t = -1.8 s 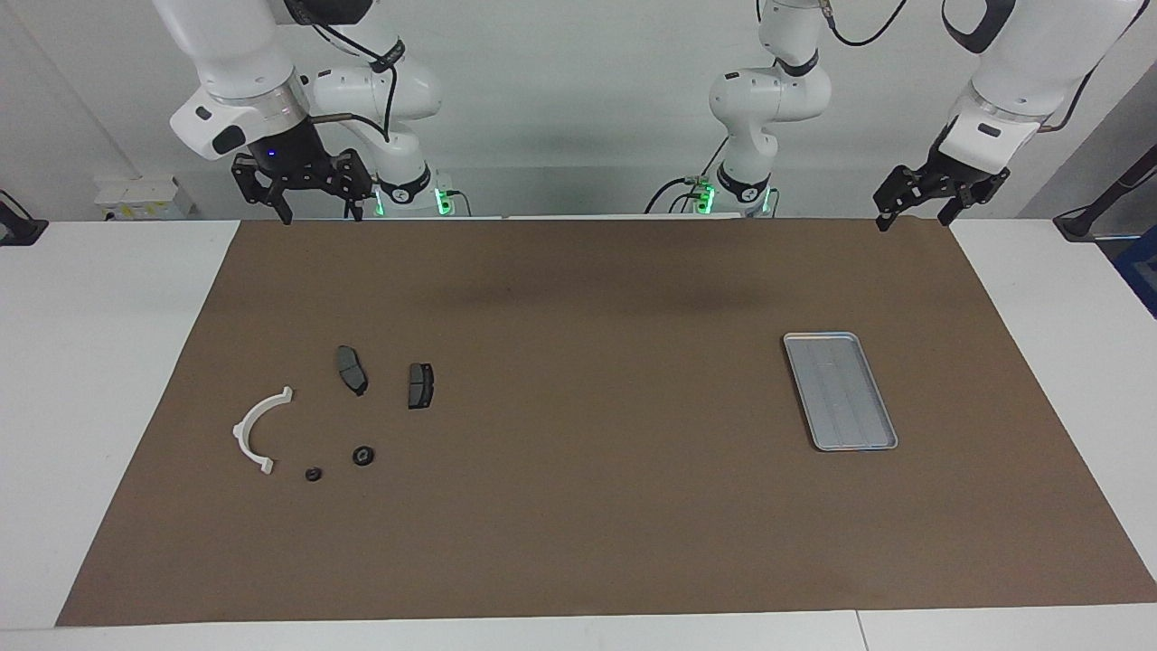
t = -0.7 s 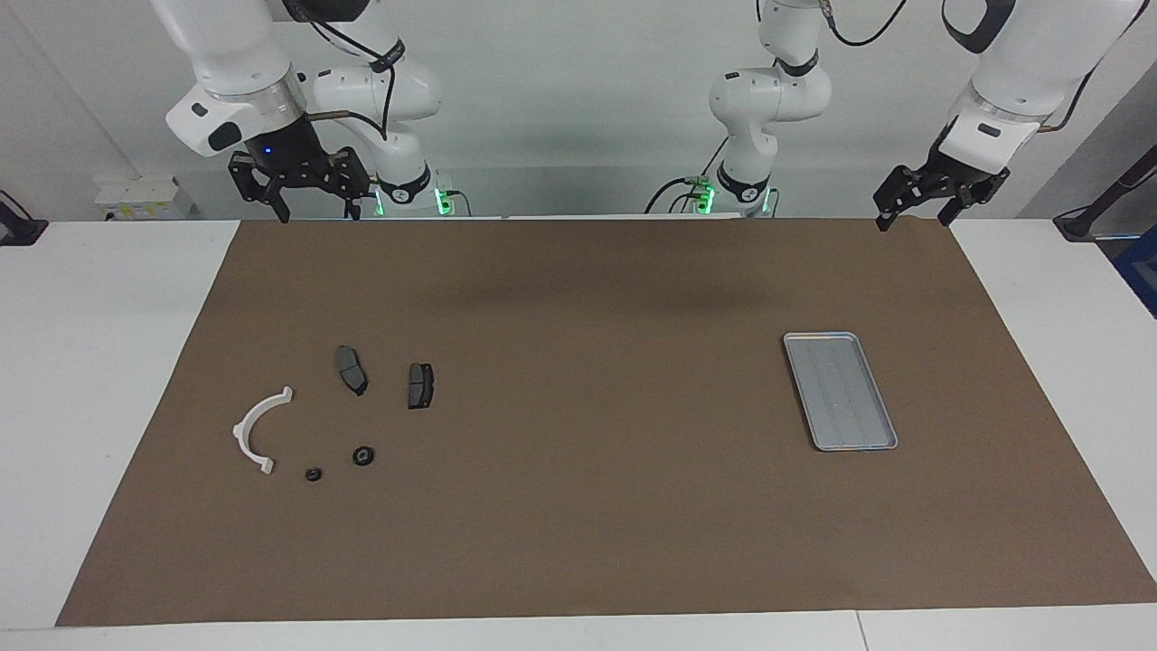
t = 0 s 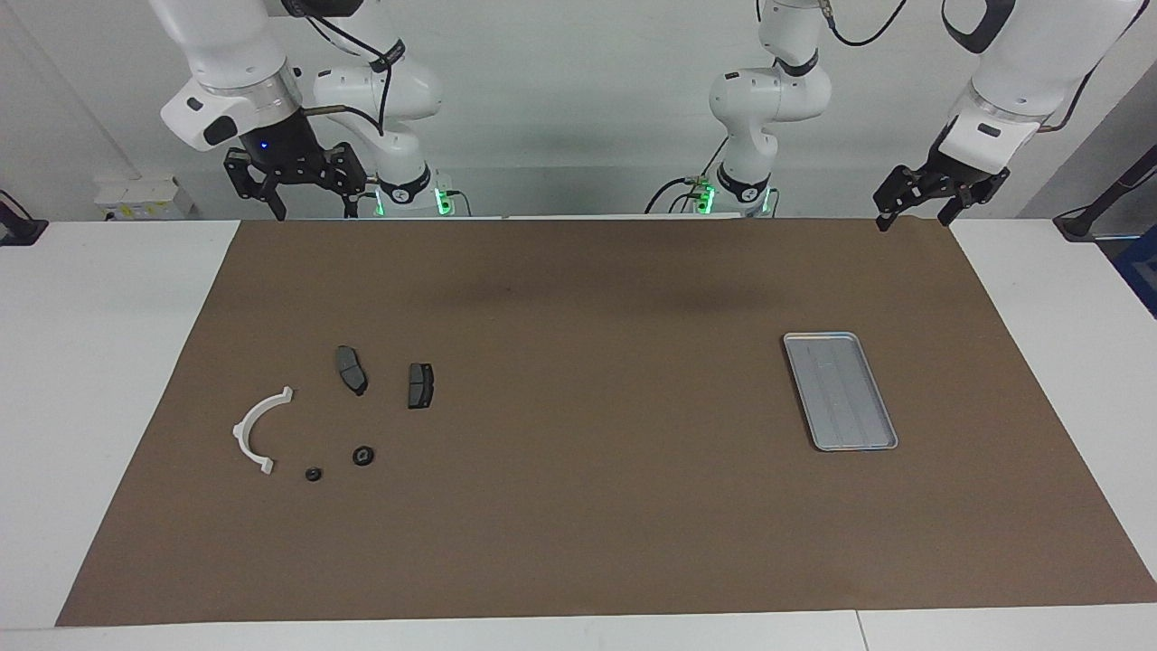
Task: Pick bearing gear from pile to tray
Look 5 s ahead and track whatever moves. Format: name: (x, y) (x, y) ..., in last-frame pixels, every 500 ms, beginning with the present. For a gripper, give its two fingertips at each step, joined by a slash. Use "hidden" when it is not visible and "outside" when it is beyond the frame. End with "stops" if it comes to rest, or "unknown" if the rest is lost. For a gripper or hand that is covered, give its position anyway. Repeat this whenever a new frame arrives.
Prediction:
larger black bearing gear: (363, 456) (363, 456) (363, 456) (363, 456) (363, 456) (363, 456) (363, 456) (363, 454) (376, 409) (421, 355) (535, 315)
robot's left gripper: (886, 225)/(944, 220) (886, 225)/(943, 219) (886, 225)/(943, 220) (886, 226)/(943, 220) (871, 232)/(929, 226) (843, 250)/(898, 243) (827, 252)/(882, 245) (795, 274)/(847, 265) (786, 285)/(837, 276) stops
robot's right gripper: (285, 215)/(351, 212) (292, 256)/(355, 255) (321, 353)/(377, 359) (341, 417)/(392, 426) (339, 444)/(389, 453) (338, 454)/(382, 464) (341, 457)/(372, 465) (347, 459)/(365, 464) (341, 437)/(359, 442) (383, 360)/(404, 365) (521, 307)/(539, 315)

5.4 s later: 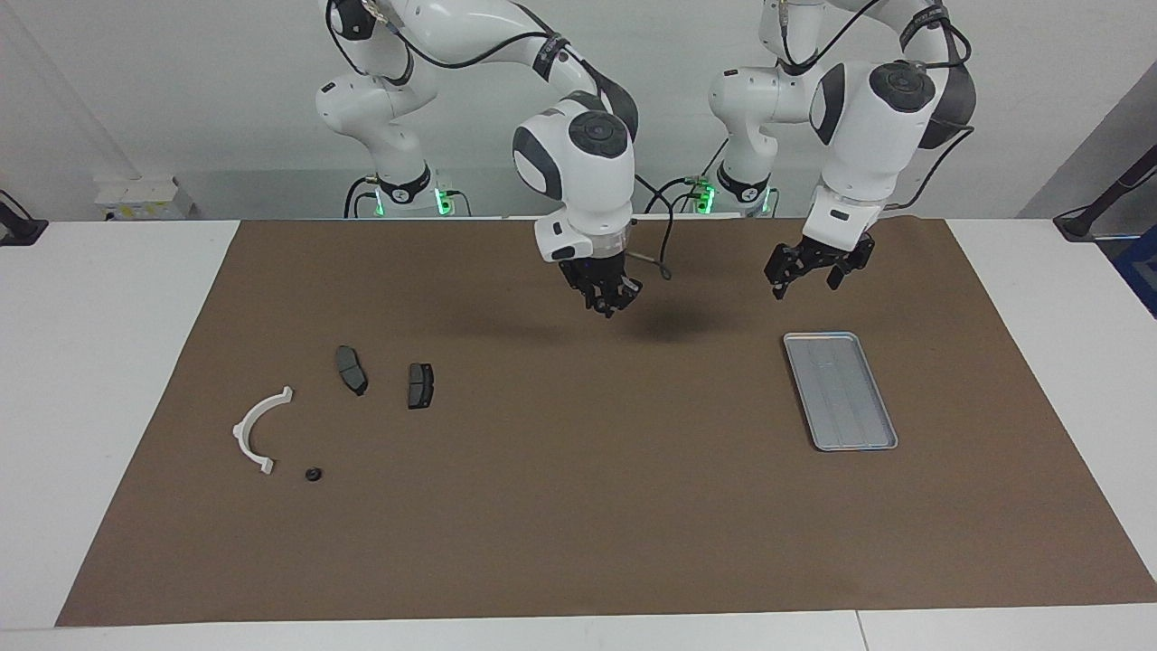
larger black bearing gear: (609, 309) (620, 339) (619, 351) (618, 351) (618, 351) (618, 351) (618, 351) (618, 351) (619, 351) (622, 356) (747, 353)
robot's left gripper: (782, 296)/(831, 286) (780, 297)/(830, 287) (778, 301)/(827, 290) (772, 313)/(819, 301) (752, 326)/(797, 312) (664, 339)/(708, 324) (603, 362)/(646, 350) (590, 355)/(633, 343) (596, 356)/(633, 345) (612, 357)/(627, 353) (735, 356)/(753, 352)
robot's right gripper: (587, 305)/(604, 313) (601, 334)/(616, 342) (605, 352)/(619, 359) (605, 354)/(623, 363) (567, 346)/(608, 372) (425, 370)/(475, 391) (295, 408)/(349, 422) (277, 445)/(327, 459) (285, 449)/(331, 466) (287, 457)/(329, 472) (292, 461)/(329, 474)

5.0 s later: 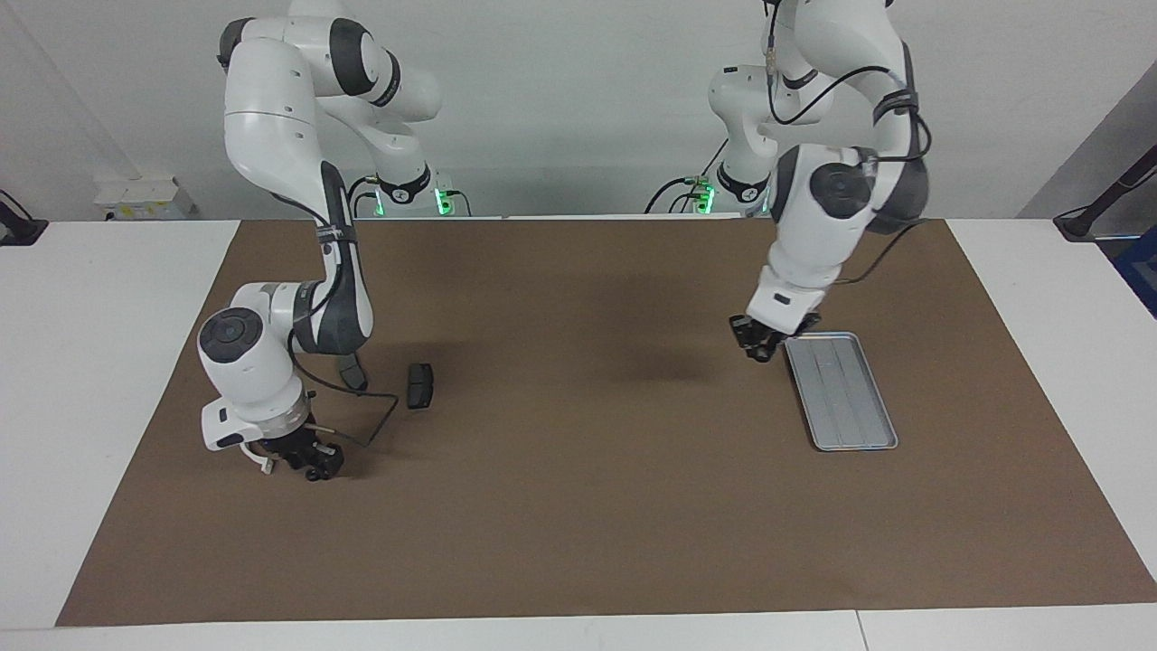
larger black bearing gear: (757, 353) (858, 351) (838, 356) (828, 360) stops
smaller black bearing gear: (313, 474) (314, 471) (318, 461) (337, 423) (476, 338) (563, 324) (595, 347) (604, 369) stops
robot's left gripper: (750, 354)/(769, 351) (862, 350)/(881, 350) (833, 355)/(850, 355) (822, 358)/(839, 359) (818, 360)/(835, 361) (809, 358)/(845, 360) (816, 355)/(864, 356) (823, 354)/(871, 355) (818, 356)/(866, 357) (794, 364)/(841, 362) (686, 359)/(731, 350)
robot's right gripper: (292, 461)/(328, 474) (305, 471)/(317, 476) (307, 463)/(319, 467) (323, 419)/(336, 423) (425, 342)/(438, 347) (546, 314)/(557, 322) (582, 339)/(591, 346) (595, 368)/(604, 375) (596, 371)/(605, 378) (570, 365)/(603, 391) (480, 370)/(524, 397)

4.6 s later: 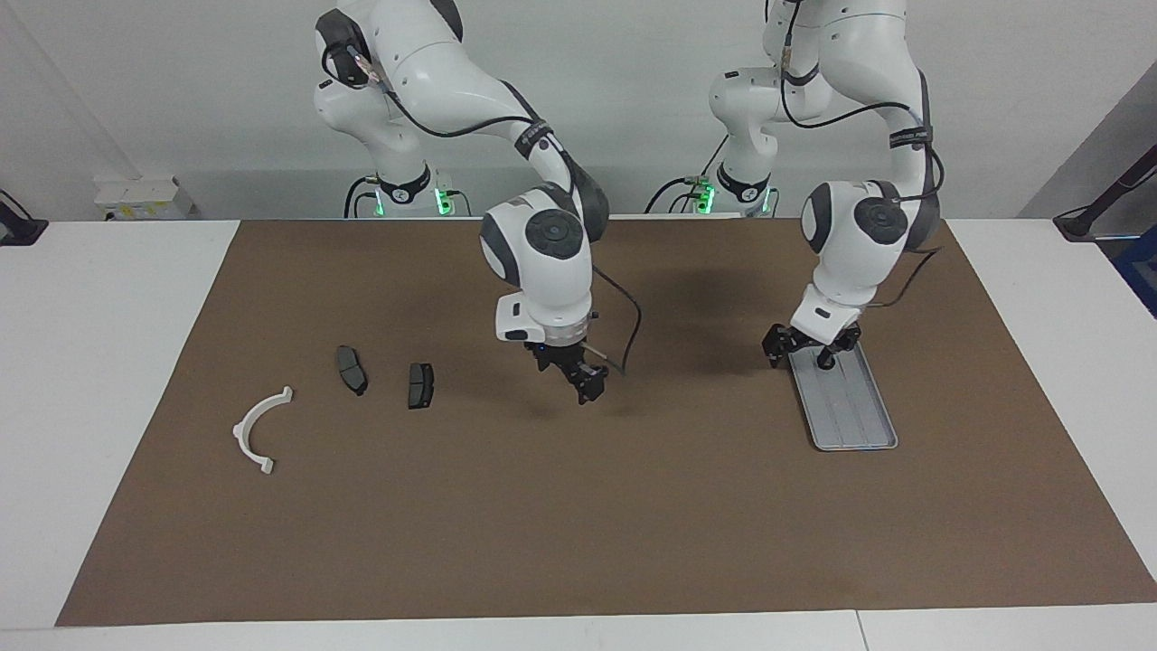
smaller black bearing gear: (602, 371) (602, 371) (602, 371) (602, 371) (602, 371) (603, 370) (639, 374) (722, 387) (805, 400) (846, 409) (843, 409)
robot's left gripper: (776, 365)/(822, 362) (662, 359)/(706, 348) (605, 364)/(649, 351) (594, 368)/(638, 356) (589, 375)/(630, 364) (593, 374)/(622, 366) (614, 374)/(624, 371) (758, 379)/(770, 376) (864, 397)/(876, 396) (846, 407)/(858, 407) (838, 408)/(850, 407)
robot's right gripper: (557, 368)/(593, 398) (445, 367)/(494, 390) (319, 372)/(381, 375) (311, 367)/(374, 368) (303, 370)/(368, 363) (287, 291)/(357, 284) (292, 245)/(359, 239) (291, 247)/(357, 243) (294, 242)/(360, 240) stops

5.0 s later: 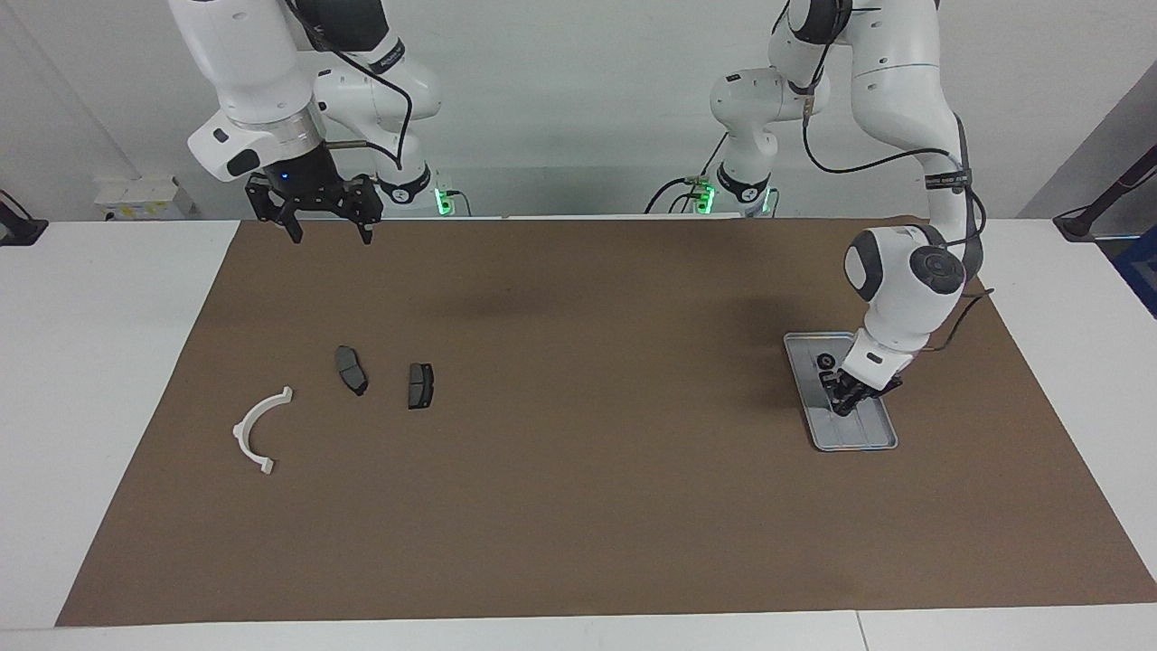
robot's left gripper: (838, 408)/(850, 407) (833, 400)/(879, 396) (873, 334)/(924, 321) (851, 263)/(905, 252) (850, 256)/(906, 248) (868, 249)/(924, 241) (866, 247)/(923, 239) (857, 246)/(915, 240) (855, 243)/(913, 237) stops

